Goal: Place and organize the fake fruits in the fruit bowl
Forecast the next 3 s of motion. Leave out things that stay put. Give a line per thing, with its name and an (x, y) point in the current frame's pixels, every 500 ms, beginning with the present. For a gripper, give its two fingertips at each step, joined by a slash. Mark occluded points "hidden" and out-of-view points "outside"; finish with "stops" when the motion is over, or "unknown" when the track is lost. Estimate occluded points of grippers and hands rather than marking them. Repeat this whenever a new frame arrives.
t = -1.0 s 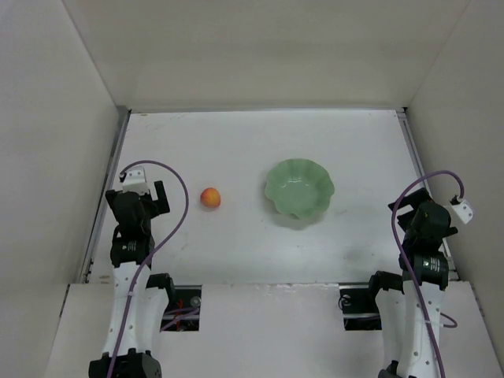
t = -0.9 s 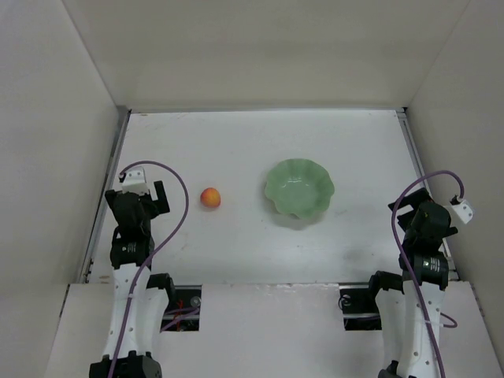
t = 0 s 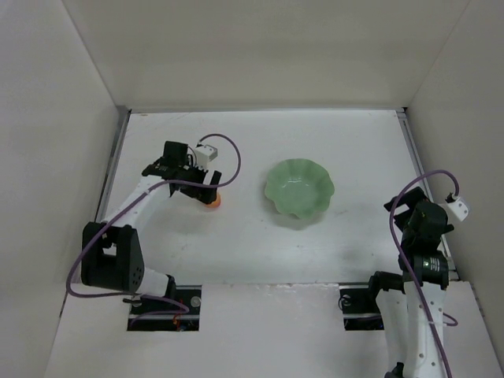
orange-red fake peach: (210, 198) (210, 198) hidden (295, 180) stops
left gripper: (196, 170)/(217, 173) (205, 187)/(220, 193) (257, 159)/(274, 164) (290, 170)/(309, 176) (266, 130)/(295, 144) (117, 161)/(154, 158) (105, 176)/(142, 168)
right gripper: (385, 206)/(453, 228) (384, 206)/(452, 227) (383, 206)/(451, 226) (378, 206)/(446, 224) stops

